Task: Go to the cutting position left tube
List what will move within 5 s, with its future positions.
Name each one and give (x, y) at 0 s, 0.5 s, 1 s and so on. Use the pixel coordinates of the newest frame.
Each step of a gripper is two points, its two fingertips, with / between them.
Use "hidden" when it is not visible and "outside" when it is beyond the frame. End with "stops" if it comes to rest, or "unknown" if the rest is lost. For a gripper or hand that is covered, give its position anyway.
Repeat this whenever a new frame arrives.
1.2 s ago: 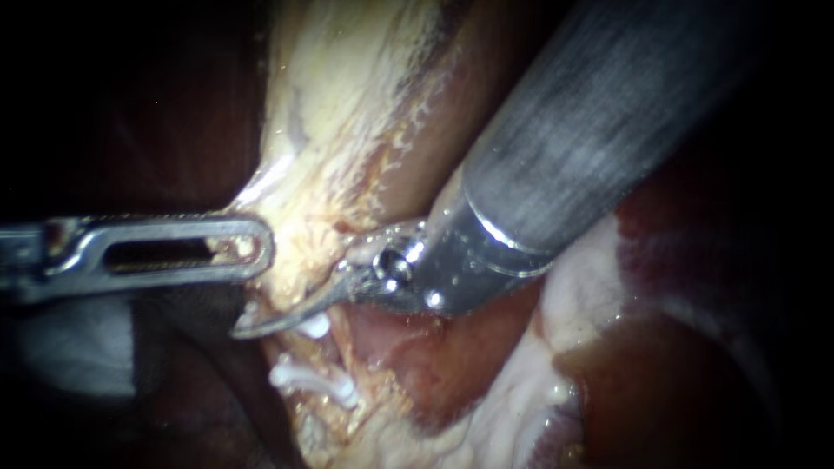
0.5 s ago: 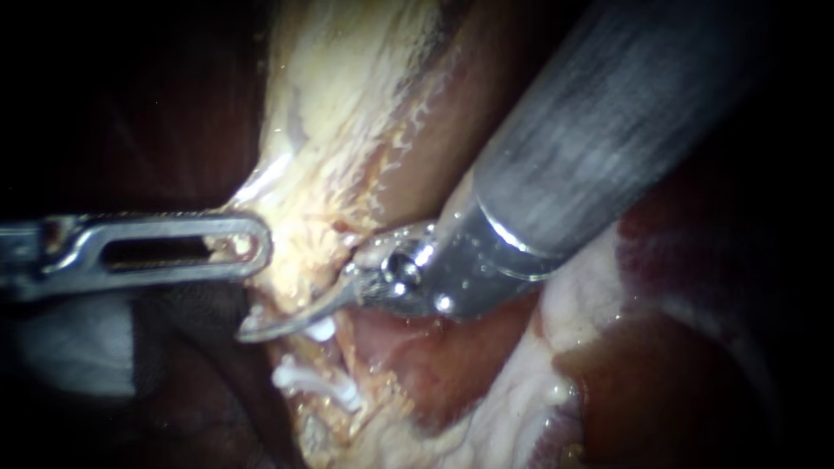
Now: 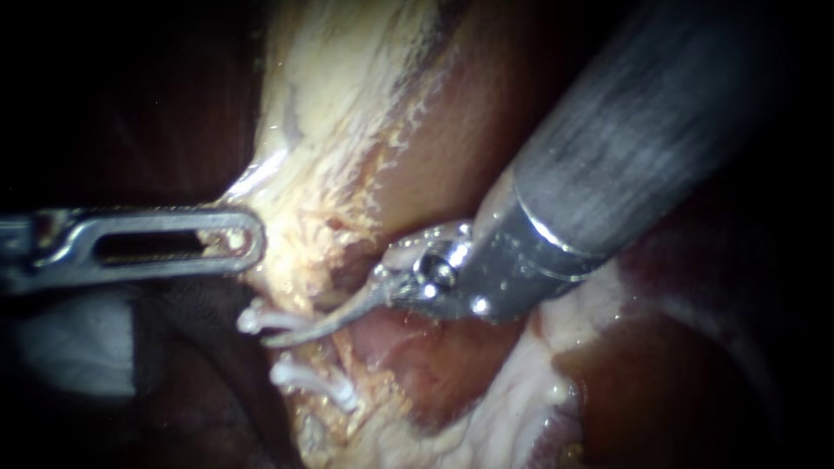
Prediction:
left gripper (fenestrated forceps): (265, 238)/(257, 245) (259, 236)/(252, 242) (256, 230)/(248, 237) (253, 228)/(246, 235) (253, 228)/(245, 234) (253, 228)/(245, 234) (253, 228)/(245, 234) (253, 228)/(245, 234) (251, 224)/(243, 230) stops
right gripper (curved scissors): (262, 343)/(292, 293) (296, 344)/(313, 292) (326, 361)/(334, 306) (308, 374)/(319, 318) (284, 382)/(299, 325) (266, 382)/(286, 329) (249, 380)/(274, 332) (224, 379)/(254, 332) (236, 393)/(264, 342) (235, 399)/(264, 347) (216, 393)/(249, 344)

